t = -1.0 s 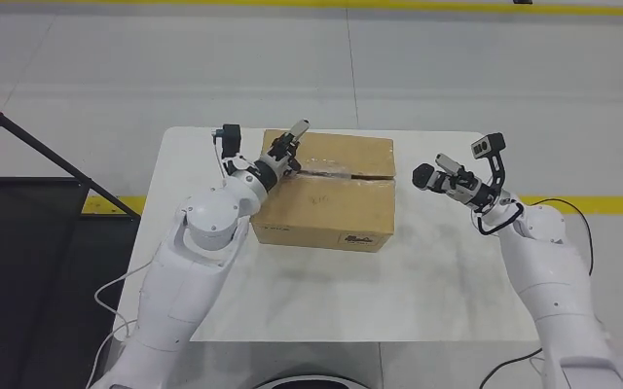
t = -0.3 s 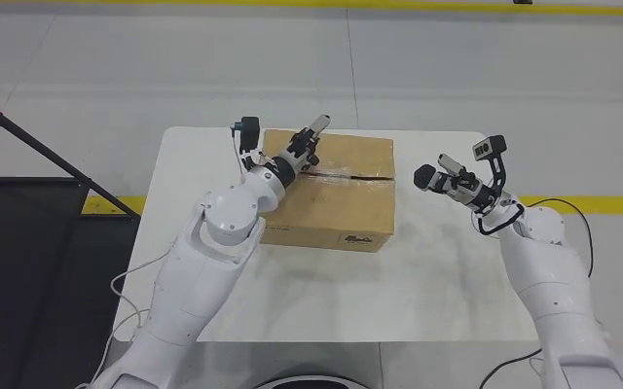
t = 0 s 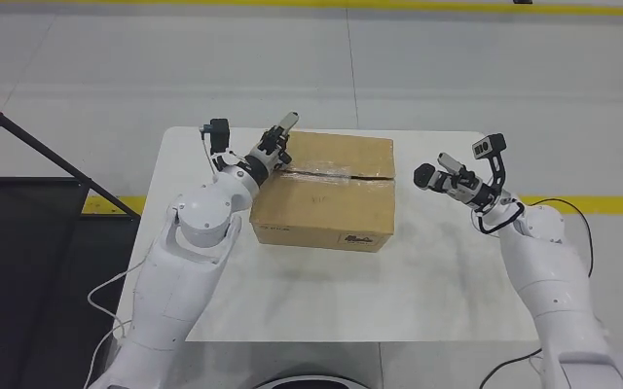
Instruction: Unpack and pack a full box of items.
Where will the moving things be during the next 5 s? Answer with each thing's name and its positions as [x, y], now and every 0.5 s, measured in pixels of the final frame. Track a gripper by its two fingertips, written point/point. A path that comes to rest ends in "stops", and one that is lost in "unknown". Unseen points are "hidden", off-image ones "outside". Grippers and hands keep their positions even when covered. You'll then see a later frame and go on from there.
robot's left gripper: [280, 155]/[295, 112] [290, 168]/[311, 129] [311, 166]/[334, 128] [346, 163]/[372, 126] [377, 168]/[411, 134] [335, 121]/[355, 82] [273, 142]/[261, 111] [298, 162]/[295, 131] [293, 168]/[291, 137] [294, 170]/[292, 138] [297, 172]/[296, 139]
robot's right gripper: [441, 155]/[415, 172] [442, 156]/[415, 173] [444, 158]/[416, 175] [452, 162]/[423, 178] [459, 166]/[428, 181] [465, 150]/[427, 163] [374, 142]/[357, 170] [347, 151]/[343, 179] [375, 149]/[367, 178] [401, 154]/[386, 183] [413, 163]/[394, 191]

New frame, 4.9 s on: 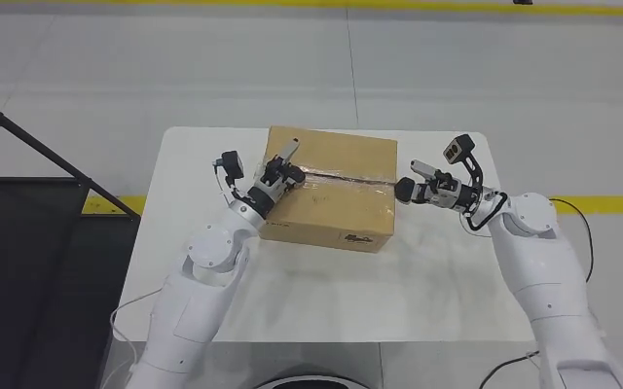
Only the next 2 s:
brown cardboard box: [327, 189] [327, 189] [326, 189] [322, 197] [318, 207]
robot's left gripper: [296, 172]/[294, 140] [307, 169]/[307, 137] [341, 167]/[347, 133] [305, 163]/[311, 129] [289, 150]/[284, 116]
robot's right gripper: [413, 162]/[394, 189] [418, 166]/[396, 195] [436, 166]/[410, 193] [443, 158]/[415, 187] [449, 146]/[421, 176]

